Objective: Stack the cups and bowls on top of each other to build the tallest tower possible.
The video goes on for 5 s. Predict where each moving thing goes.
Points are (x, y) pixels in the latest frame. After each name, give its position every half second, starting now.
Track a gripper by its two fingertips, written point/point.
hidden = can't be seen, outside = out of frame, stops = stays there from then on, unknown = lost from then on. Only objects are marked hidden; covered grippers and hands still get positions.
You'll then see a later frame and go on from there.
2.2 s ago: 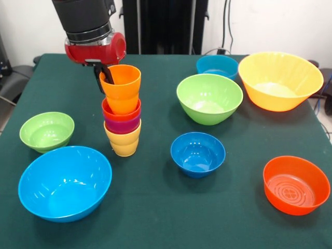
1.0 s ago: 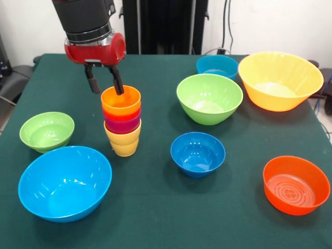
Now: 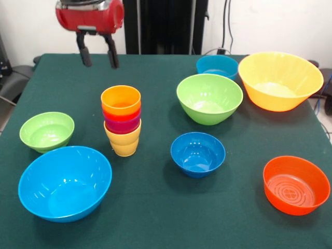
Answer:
small dark blue bowl: (198, 155) (198, 155) (198, 155) (198, 155) (198, 155) (198, 155) (198, 155) (192, 148) (186, 145) (189, 145) (190, 144)
gripper: (113, 68)/(93, 67) (151, 58)/(129, 57) (207, 67)/(182, 67) (222, 86)/(199, 86) (203, 119)/(181, 116) (190, 140)/(170, 137) (190, 143)/(171, 140) (180, 143)/(162, 140) (176, 153)/(158, 149) (178, 156)/(160, 152) (180, 158)/(163, 154)

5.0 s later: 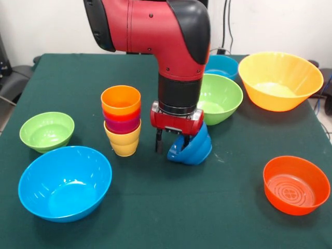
small dark blue bowl: (190, 144) (200, 147) (211, 155) (212, 156) (214, 157) (218, 158) (216, 150) (217, 130) (225, 105) (218, 76) (192, 67)
gripper: (182, 158)/(164, 154) (187, 158)/(168, 154) (196, 158)/(177, 154) (206, 158)/(186, 154) (201, 155)/(196, 154) (197, 157)/(194, 156) (194, 147)/(194, 147) (192, 125)/(192, 125) (204, 99)/(204, 99) (192, 67)/(192, 67) (154, 64)/(154, 64)

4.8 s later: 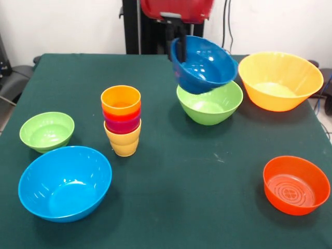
small dark blue bowl: (203, 65) (180, 69) (161, 71) (156, 69) (143, 70) (139, 73) (143, 79) (139, 79) (135, 77) (133, 76) (136, 80)
gripper: (177, 61)/(177, 61) (146, 66)/(146, 66) (140, 68)/(140, 68) (135, 67)/(135, 67) (122, 68)/(122, 68) (119, 72)/(119, 72) (123, 78)/(123, 78) (120, 78)/(120, 78) (116, 77)/(116, 77) (114, 75)/(114, 75) (118, 80)/(118, 80)

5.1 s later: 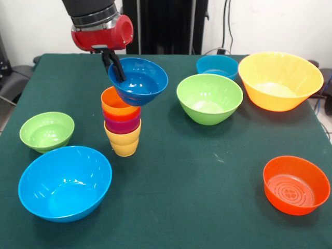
orange cup: (121, 105) (121, 105) (121, 105) (121, 105) (121, 105) (121, 105) (121, 105) (122, 105) (124, 104) (128, 101) (129, 101)
small dark blue bowl: (138, 81) (142, 82) (141, 81) (136, 79) (132, 80) (130, 80) (128, 78) (126, 77) (127, 78) (130, 80) (130, 81)
gripper: (120, 81)/(120, 81) (125, 83)/(125, 83) (124, 82)/(124, 82) (119, 80)/(119, 80) (115, 81)/(115, 81) (116, 81)/(116, 81) (115, 78)/(115, 78) (112, 80)/(112, 80) (112, 81)/(112, 81) (116, 83)/(116, 83) (116, 85)/(116, 85)

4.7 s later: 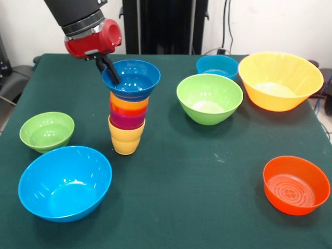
orange cup: (129, 100) (129, 101) (127, 102) (124, 104) (121, 107) (121, 108) (121, 108) (121, 108) (121, 107) stops
small dark blue bowl: (131, 80) (130, 82) (129, 83) (124, 85) (120, 88) (120, 89) (120, 89) (120, 89) (121, 88) stops
gripper: (117, 85)/(117, 85) (116, 85)/(116, 85) (115, 86)/(115, 86) (107, 89)/(107, 89) (103, 91)/(103, 91) (104, 92)/(104, 92) (104, 92)/(104, 92) (104, 92)/(104, 92) (114, 91)/(98, 94) (117, 92)/(101, 96) (119, 93)/(103, 96)

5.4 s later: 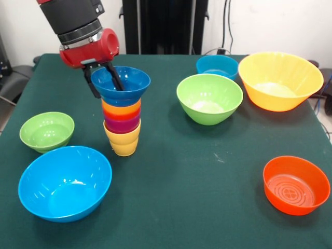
gripper: (121, 93)/(104, 96) (123, 93)/(106, 96) (118, 83)/(100, 86) (103, 70)/(84, 72) (94, 56)/(74, 57) (87, 53)/(66, 54) (71, 56)/(49, 56) (62, 58)/(40, 57) (62, 58)/(40, 57) (62, 58)/(40, 58) (58, 69)/(36, 68)

